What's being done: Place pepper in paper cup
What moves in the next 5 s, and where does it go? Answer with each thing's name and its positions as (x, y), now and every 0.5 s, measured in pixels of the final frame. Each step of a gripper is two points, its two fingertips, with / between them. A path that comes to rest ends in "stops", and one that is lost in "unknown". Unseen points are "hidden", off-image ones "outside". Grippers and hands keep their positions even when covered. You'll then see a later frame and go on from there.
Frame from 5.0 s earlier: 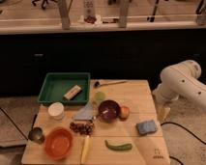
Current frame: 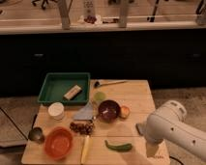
robot gripper: (149, 157)/(145, 135) (147, 157)/(144, 135) (145, 158)/(142, 135) (143, 158)/(140, 135) (141, 158)/(138, 136) (139, 158)/(136, 136) (136, 158)/(135, 136) (134, 159)/(133, 136) (132, 159)/(131, 136) (130, 159)/(129, 137) (128, 159)/(127, 137)

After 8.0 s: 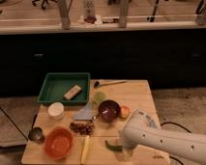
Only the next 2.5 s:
robot gripper: (126, 160)/(126, 139) (126, 160)/(125, 139) (126, 160)/(125, 140) (124, 157)/(124, 142) (123, 154)/(123, 144) (121, 151)/(122, 143)

